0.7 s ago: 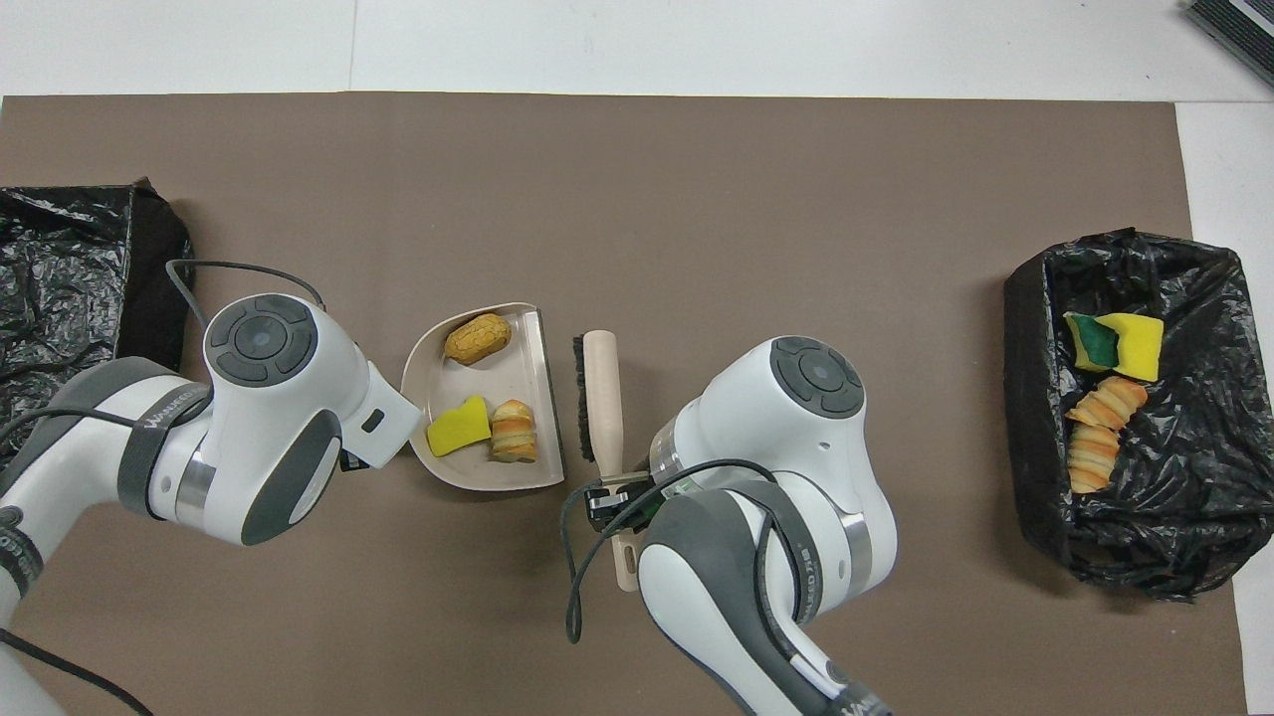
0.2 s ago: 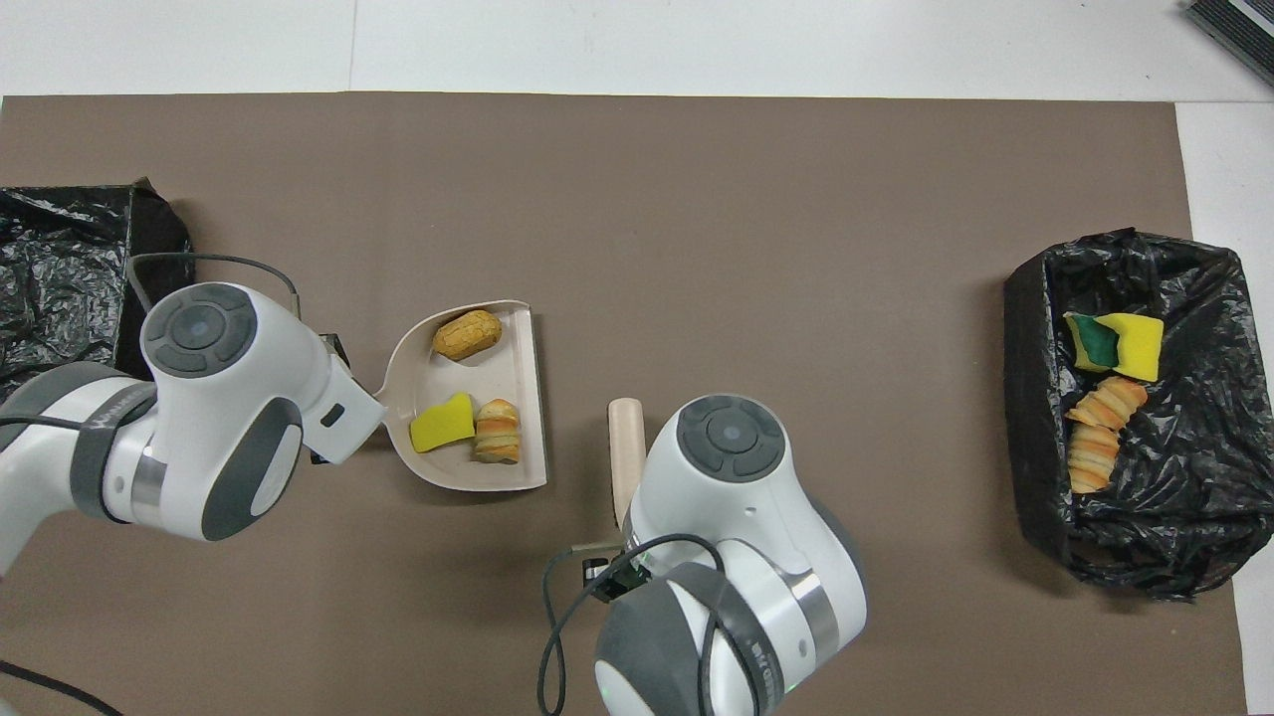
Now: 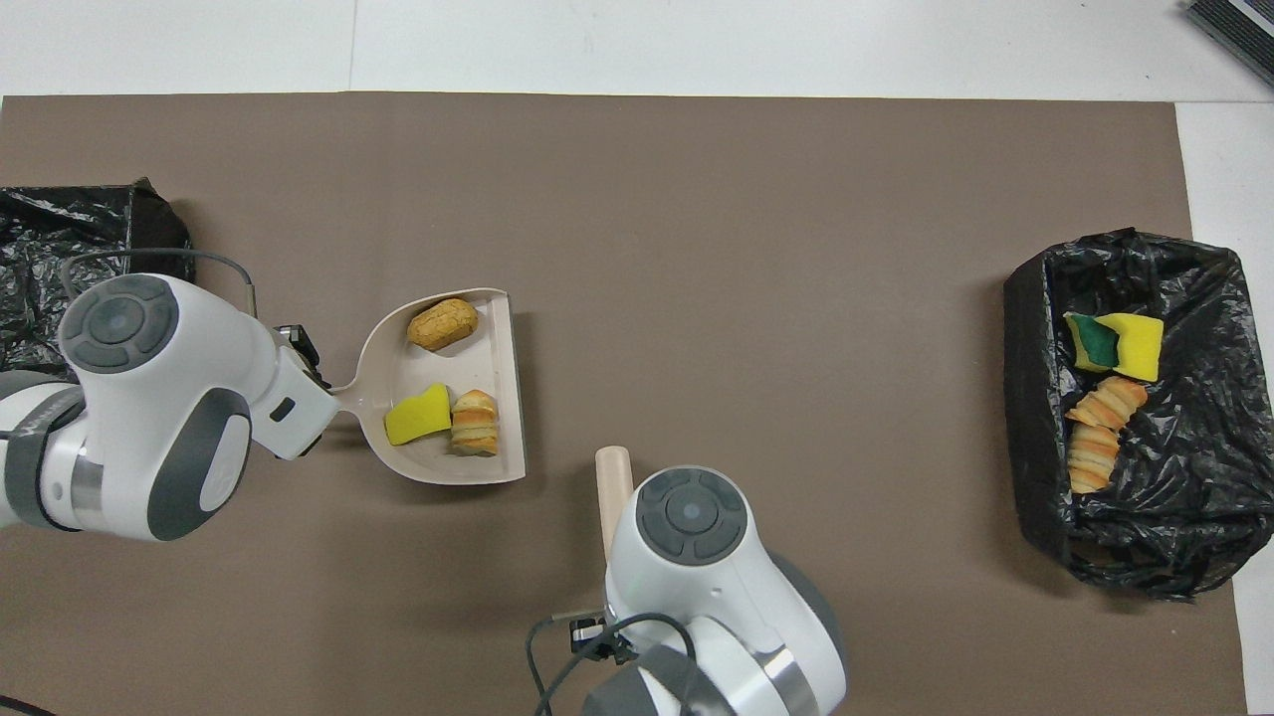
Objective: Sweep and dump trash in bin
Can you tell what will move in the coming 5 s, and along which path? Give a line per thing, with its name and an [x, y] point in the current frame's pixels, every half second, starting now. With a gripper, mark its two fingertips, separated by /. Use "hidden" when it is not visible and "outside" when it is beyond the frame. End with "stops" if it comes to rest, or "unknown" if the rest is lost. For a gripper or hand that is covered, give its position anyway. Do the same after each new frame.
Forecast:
beige dustpan: [428, 388] [354, 371] [227, 343] [65, 333] [3, 335] [1, 337] hidden hidden [24, 332] [233, 323] [379, 334]
beige hand brush: [621, 563] [591, 623] [583, 645] stops
brown potato-shaped piece: [442, 322] [368, 306] [234, 274] hidden hidden hidden [56, 320] hidden hidden hidden hidden
yellow sponge piece: [418, 414] [345, 399] [221, 375] hidden hidden hidden [18, 380] hidden hidden hidden hidden
small croissant piece: [474, 422] [404, 407] [284, 379] [95, 378] [14, 386] [7, 389] [43, 396] hidden hidden [72, 400] [72, 400]
robot's left gripper: [319, 413]/[318, 388] [250, 402]/[249, 376] [108, 384]/[104, 357] outside outside outside outside outside outside [100, 371]/[93, 343] [327, 415]/[306, 397]
robot's right gripper: [644, 653]/[621, 656] outside outside outside [688, 565]/[600, 571] [825, 431]/[738, 445] [1017, 348]/[933, 367] [1204, 319]/[1108, 326] [1265, 331]/[1162, 330] [1203, 336]/[1098, 335] [1202, 338]/[1096, 339]

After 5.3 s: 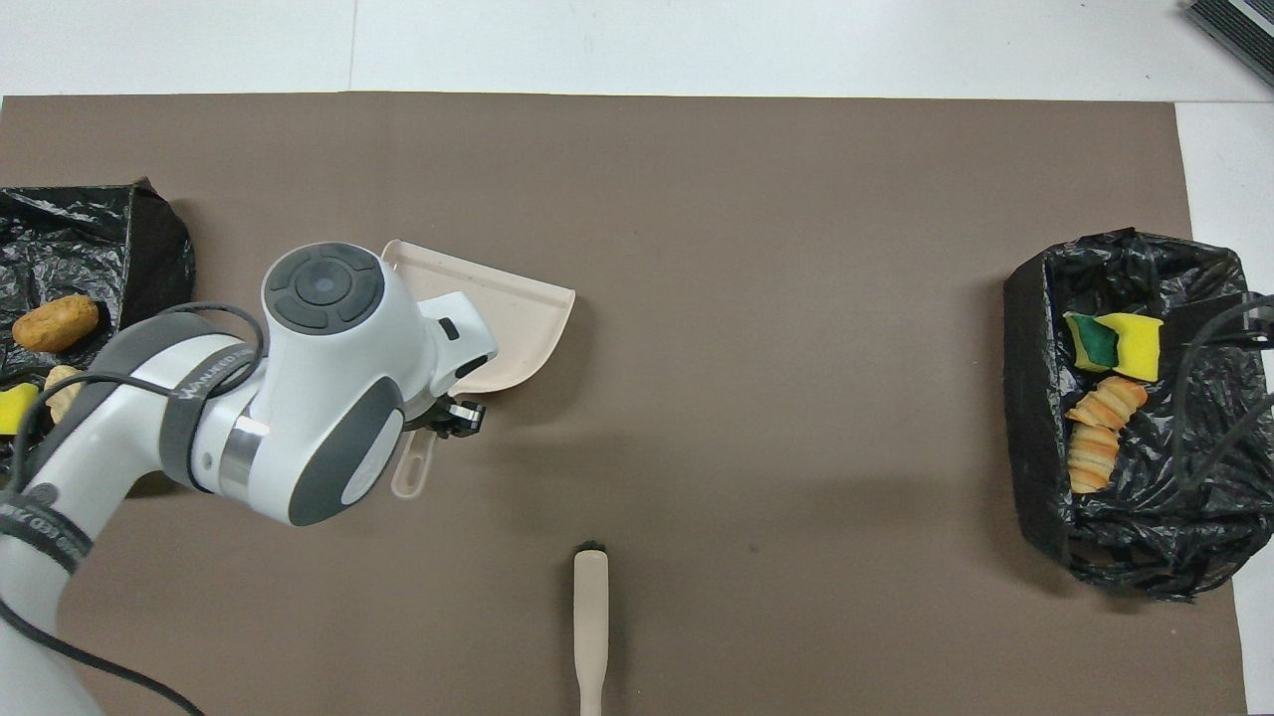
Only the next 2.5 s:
beige dustpan: [474, 342] [548, 352] [622, 362] [616, 364] [604, 360] [603, 360]
robot's left gripper: [441, 426]/[415, 420] [575, 419]/[551, 417] [621, 450]/[597, 447] [603, 457]/[552, 452] [488, 404]/[408, 401] [242, 361]/[135, 347]
robot's right gripper: [1272, 344]/[1165, 338] outside/[1170, 340] [1271, 363]/[1163, 357] [1243, 364]/[1135, 362] [1248, 365]/[1140, 362] [1255, 361]/[1147, 358]

